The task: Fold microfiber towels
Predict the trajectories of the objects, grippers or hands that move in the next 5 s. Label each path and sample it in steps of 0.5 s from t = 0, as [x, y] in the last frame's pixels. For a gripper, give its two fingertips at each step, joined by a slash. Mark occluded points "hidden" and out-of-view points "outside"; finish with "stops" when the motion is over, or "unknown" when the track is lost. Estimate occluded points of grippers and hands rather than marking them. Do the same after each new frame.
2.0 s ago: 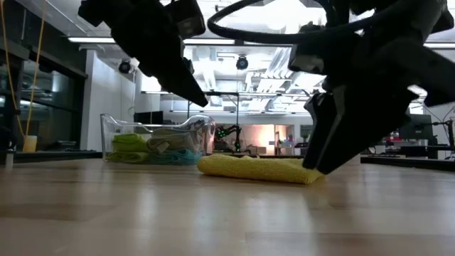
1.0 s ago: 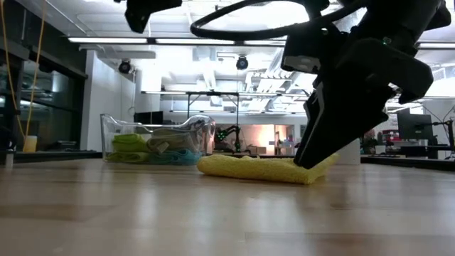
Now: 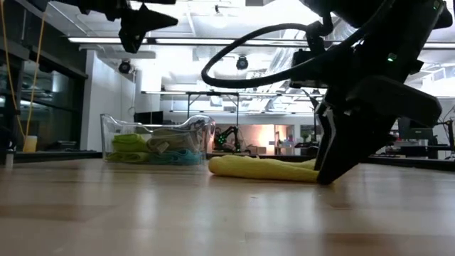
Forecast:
yellow microfiber towel: [270, 169] [308, 163] [346, 156] [351, 154] [349, 152] [348, 153] [347, 155] [346, 157] [319, 156] [319, 157] [315, 161]
robot's left gripper: [177, 20]/[175, 3] [186, 58]/[187, 41] [192, 65]/[193, 46] [192, 64]/[193, 45] [191, 63]/[191, 42] [191, 63]/[190, 42] [184, 59]/[182, 34] [181, 57]/[178, 30] [167, 49]/[161, 17] [169, 50]/[163, 19] [184, 60]/[178, 40]
robot's right gripper: [339, 203]/[333, 196] [374, 185]/[374, 185] [404, 151]/[404, 151] [360, 125]/[360, 125] [355, 122]/[355, 122] [378, 130]/[378, 130] [363, 132]/[363, 132] [348, 147]/[348, 147] [284, 98]/[284, 98] [362, 123]/[362, 123] [348, 136]/[348, 136]

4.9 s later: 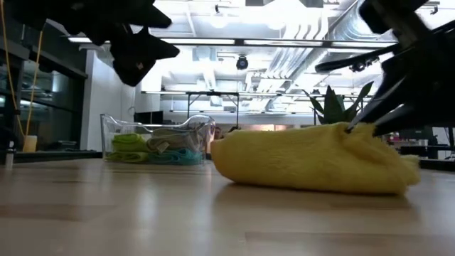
yellow microfiber towel: [316, 161] [313, 161] [320, 159] [341, 154] [348, 165] stops
robot's left gripper: [177, 53]/[170, 28] [211, 128]/[208, 127] [262, 159]/[262, 159] [280, 130]/[280, 130] [328, 145]/[328, 145] [326, 152]/[326, 152] [304, 80]/[304, 80] outside outside outside outside
robot's right gripper: [354, 134]/[354, 134] [346, 134]/[346, 134] [345, 129]/[345, 129] [359, 115]/[359, 115] [358, 134]/[358, 134] [365, 138]/[378, 151] [371, 93]/[394, 119] [328, 99]/[343, 123] [308, 148]/[325, 163] [307, 146]/[325, 156] [314, 146]/[332, 159]

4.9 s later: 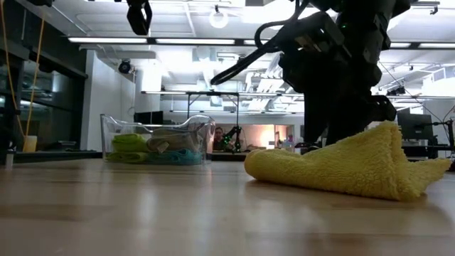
yellow microfiber towel: [348, 166] [348, 165] [361, 152] [358, 141] [353, 144] [382, 160] [405, 167] [413, 168] stops
robot's right gripper: [310, 143]/[328, 155] [308, 155]/[325, 166] [313, 142]/[315, 143] [334, 112]/[334, 112] [291, 113]/[291, 113] [365, 149]/[365, 149] [407, 163]/[407, 163] [411, 179]/[413, 178] [412, 165]/[416, 156] [414, 143]/[415, 146] [409, 148]/[411, 164]

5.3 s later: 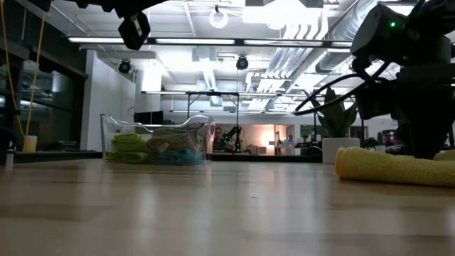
yellow microfiber towel: [414, 167] [412, 167] [362, 134] [262, 74] [197, 64] [172, 90] [147, 115] [136, 125] [136, 125] stops
robot's right gripper: [425, 170]/[422, 183] [418, 180]/[419, 184] [376, 151]/[376, 152] [264, 62]/[264, 62] [192, 58]/[192, 58] [148, 90]/[148, 90] [146, 121]/[146, 121] [146, 120]/[148, 123] [154, 119]/[164, 129] [145, 104]/[151, 110] [151, 137]/[151, 137]

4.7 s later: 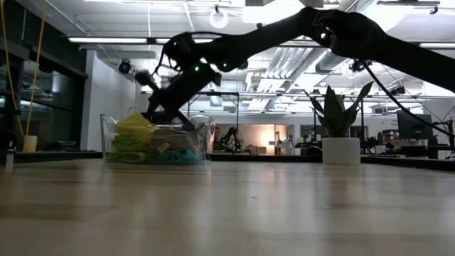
robot's left gripper: outside outside outside outside outside outside [151, 16]/[150, 8] [71, 91]/[66, 82] outside outside outside
robot's right gripper: [144, 120]/[145, 121] [141, 118]/[142, 119] [167, 62]/[167, 62] [186, 49]/[186, 49] [225, 51]/[225, 51] [280, 12]/[280, 12] [286, 5]/[286, 5] [286, 10]/[286, 10] [288, 20]/[288, 20] [288, 20]/[288, 20] [287, 24]/[287, 24]

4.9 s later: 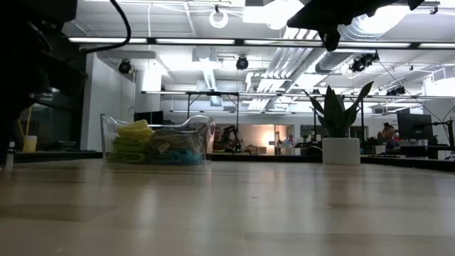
yellow microfiber towel: hidden hidden [21, 146] [130, 129] [205, 122] [210, 128] [214, 132] [216, 132] [220, 129] [217, 111] [212, 90]
robot's left gripper: outside outside [11, 165]/[11, 165] [187, 60]/[187, 60] [206, 8]/[206, 8] [210, 33]/[210, 33] [218, 37]/[218, 37] [217, 36]/[217, 36] [216, 32]/[217, 32] [216, 32]/[216, 32] [203, 8]/[203, 8]
robot's right gripper: [287, 24]/[287, 24] [287, 26]/[287, 26] [287, 28]/[287, 28] [285, 30]/[285, 30] [284, 36]/[284, 36] [305, 59]/[299, 83] [257, 121]/[262, 128] [254, 148]/[267, 148] [280, 161]/[289, 160] [292, 165]/[296, 164] [289, 74]/[289, 74]

